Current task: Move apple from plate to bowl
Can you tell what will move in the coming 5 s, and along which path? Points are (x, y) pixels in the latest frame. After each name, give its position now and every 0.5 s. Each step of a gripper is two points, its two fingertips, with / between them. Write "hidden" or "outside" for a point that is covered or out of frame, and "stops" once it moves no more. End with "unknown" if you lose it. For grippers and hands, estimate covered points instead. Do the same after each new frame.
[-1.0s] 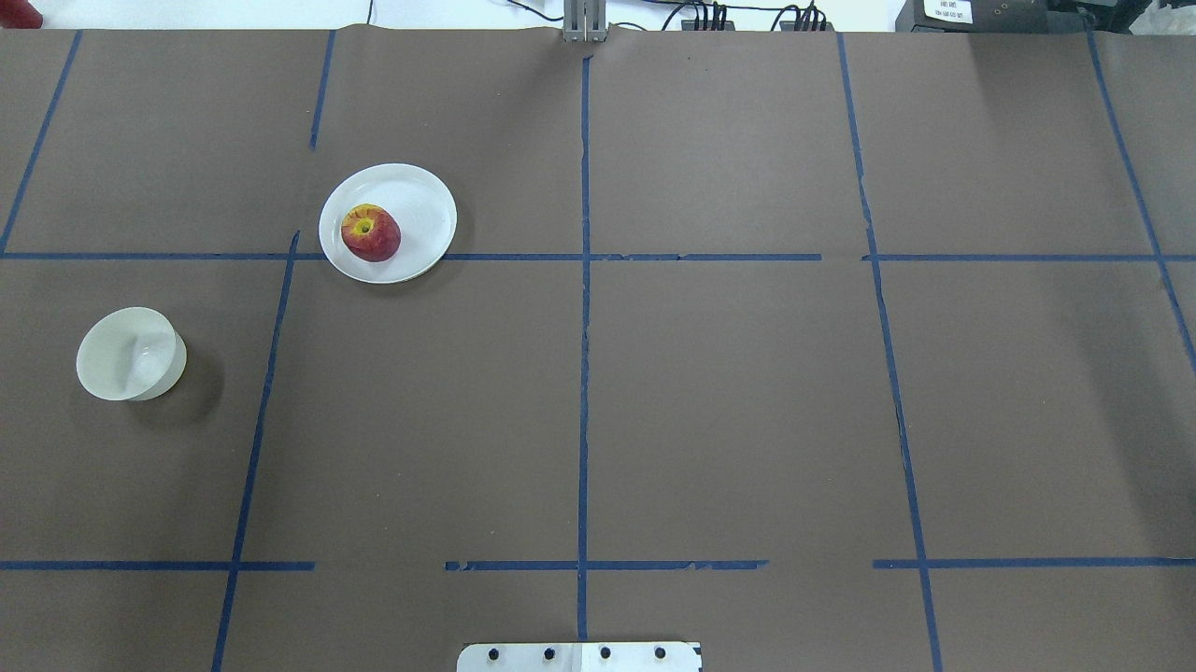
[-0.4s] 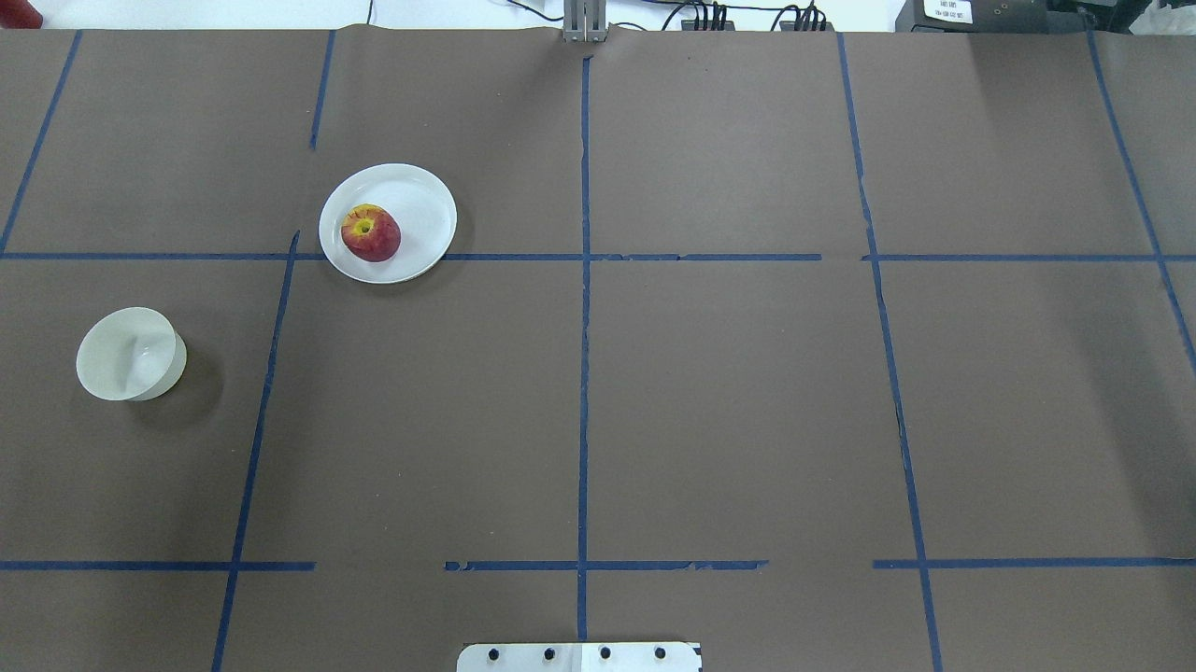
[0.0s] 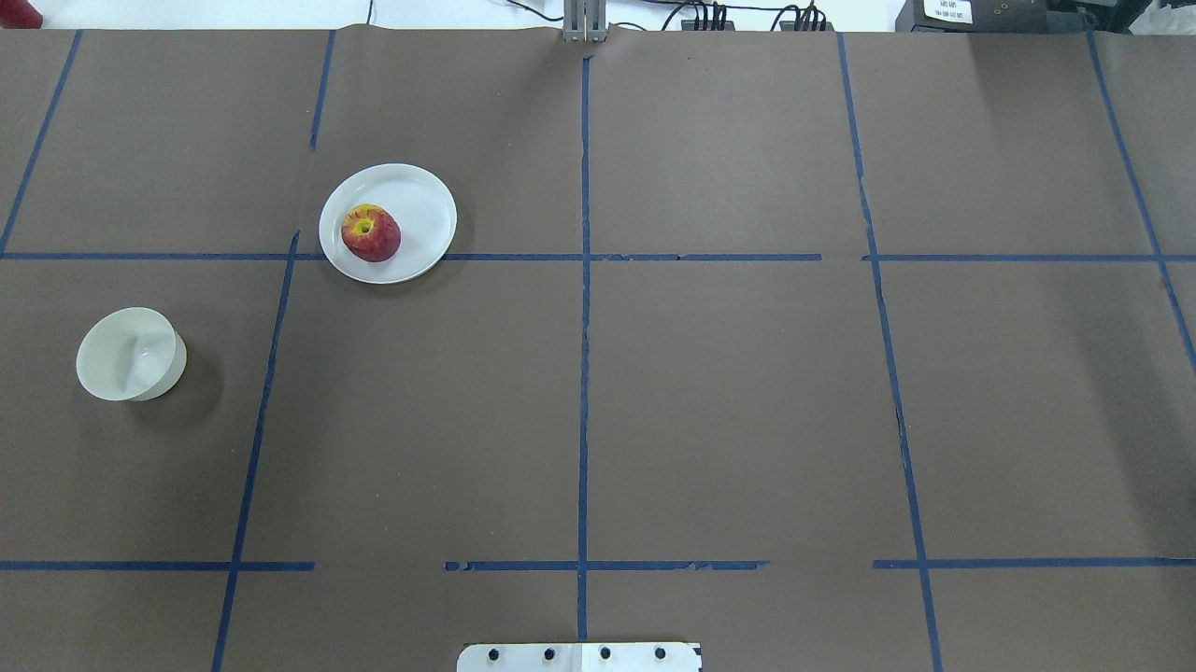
red apple: (370, 233) (370, 233) (370, 233) (370, 233) (370, 233) (370, 233) (352, 230) (317, 222) (281, 216) (229, 259) (177, 302)
robot's left gripper: outside (54, 188)/(136, 183) (236, 206)/(312, 196) (303, 210)/(371, 199) (325, 223)/(390, 212) (335, 233)/(399, 223) (346, 242)/(406, 232) (331, 221)/(379, 214) (218, 243)/(274, 240) (101, 306)/(159, 304) (111, 337)/(166, 334)

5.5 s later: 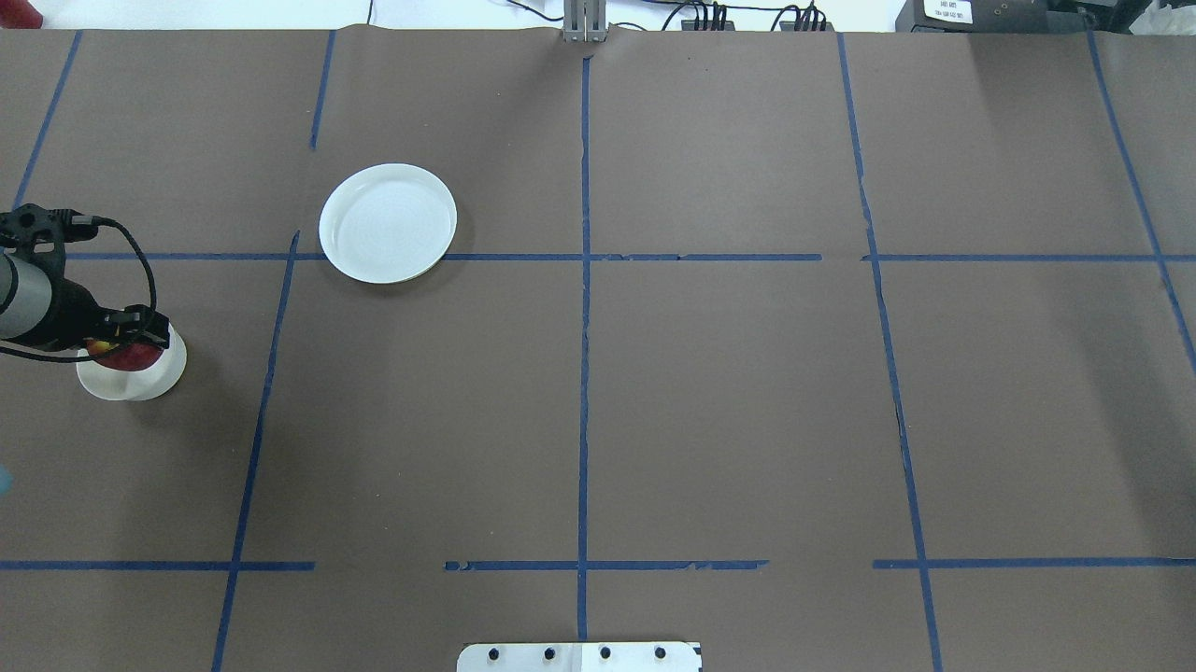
robot's left gripper: (98, 350)/(154, 347) (90, 356)/(145, 354) (85, 354)/(156, 351) (78, 344)/(153, 342) (12, 263)/(89, 276) outside outside outside outside outside outside

